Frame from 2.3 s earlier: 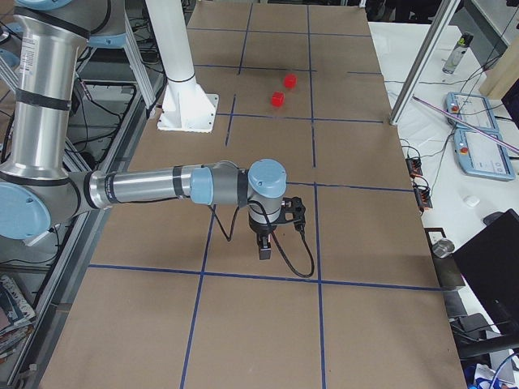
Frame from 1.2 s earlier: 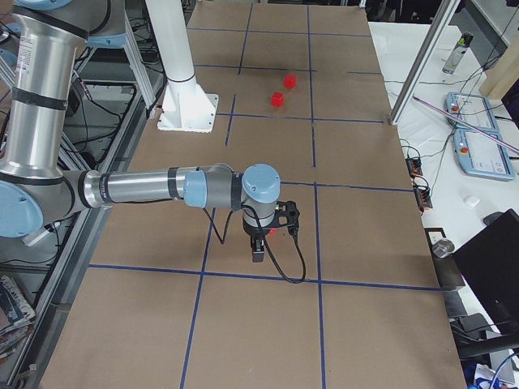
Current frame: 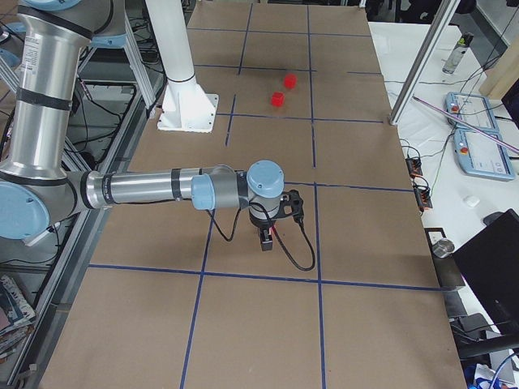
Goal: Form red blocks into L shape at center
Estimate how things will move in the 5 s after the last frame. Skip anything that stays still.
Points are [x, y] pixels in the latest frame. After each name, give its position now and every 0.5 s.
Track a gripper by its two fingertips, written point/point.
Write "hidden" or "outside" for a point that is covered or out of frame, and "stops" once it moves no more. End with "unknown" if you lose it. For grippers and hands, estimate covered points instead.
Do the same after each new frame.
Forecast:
red block: [266, 224] [266, 224] [266, 224] [266, 224] [267, 223] [269, 196] [271, 154] [273, 112] stops
robot's right gripper: [260, 218]/[264, 245] [266, 208]/[271, 231] [267, 208]/[273, 229] [266, 209]/[273, 229] [266, 215]/[271, 228] [275, 191]/[279, 202] [276, 128]/[278, 137] [274, 106]/[274, 114] stops

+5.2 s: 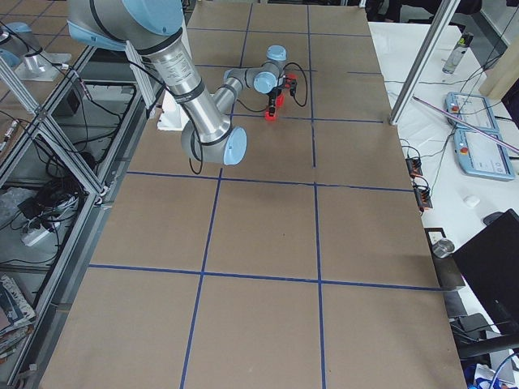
robot's left gripper: outside outside outside [286, 15]/[283, 18] [279, 52]/[273, 57] [278, 73]/[271, 81] [279, 82]/[272, 90] [281, 86]/[274, 94] [280, 88]/[273, 97] [282, 90]/[275, 99] [280, 94]/[276, 99]
robot's right gripper: [271, 107]/[271, 115] [272, 99]/[272, 112] [281, 91]/[280, 106] [280, 105]/[279, 122] [281, 118]/[280, 137] [278, 125]/[278, 144] stops

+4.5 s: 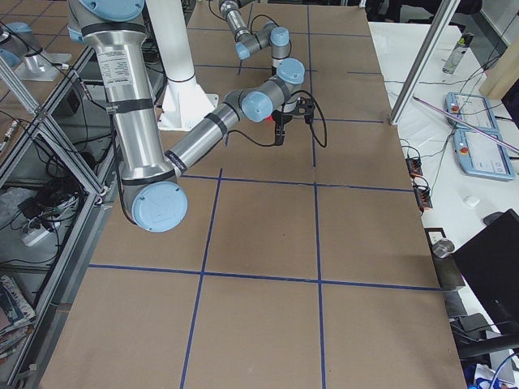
robot's left gripper: [282, 90]/[275, 99] [281, 94]/[276, 99] [286, 94]/[283, 100] [292, 97]/[290, 104] [294, 101]/[293, 108] [289, 104]/[288, 111] [286, 106]/[286, 113] [285, 106]/[285, 113] [284, 106]/[284, 113] [283, 107]/[282, 113] [280, 107]/[279, 113]

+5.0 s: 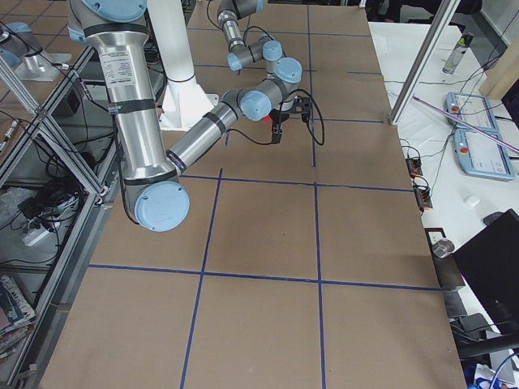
robot's left gripper: [280, 107]/[279, 113] [278, 107]/[278, 114] [277, 108]/[276, 115] [277, 104]/[276, 115] [282, 92]/[280, 102] [296, 73]/[291, 83] [298, 70]/[292, 79] [298, 71]/[292, 80] [297, 72]/[291, 81] [295, 74]/[289, 83] [292, 76]/[287, 84]

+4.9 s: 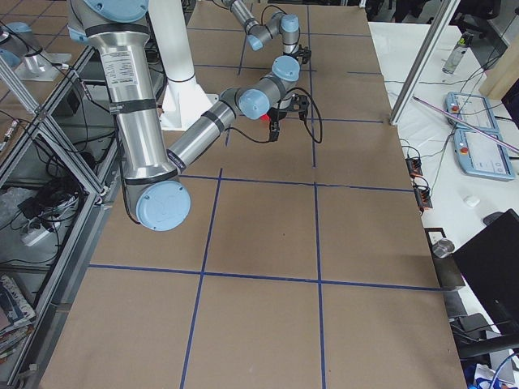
robot's left gripper: [293, 75]/[287, 84] [290, 79]/[287, 84] [291, 80]/[290, 86] [287, 85]/[292, 89] [274, 93]/[282, 95] [269, 97]/[279, 98] [269, 99]/[279, 99] [270, 100]/[280, 100] stops

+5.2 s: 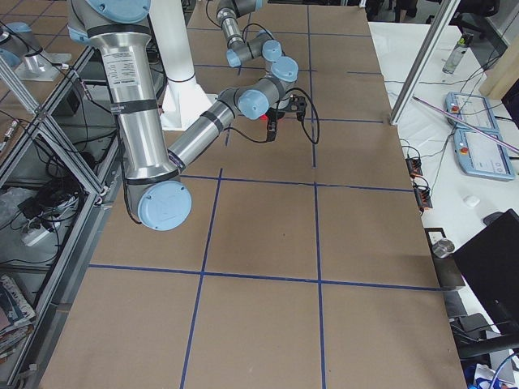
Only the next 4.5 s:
robot's left gripper: [270, 104]/[280, 103] [271, 105]/[281, 104] [268, 104]/[284, 104] [266, 102]/[284, 102] [266, 91]/[284, 91] [266, 71]/[283, 75] [271, 50]/[283, 57] [284, 24]/[290, 33] outside/[293, 6] outside
robot's right gripper: [269, 121]/[269, 140] [269, 121]/[269, 140] [269, 121]/[269, 140] [269, 120]/[269, 139] [269, 120]/[269, 139] [274, 123]/[273, 142] [289, 137]/[288, 157] [291, 160]/[291, 182] [286, 189]/[286, 213] [278, 201]/[277, 227]

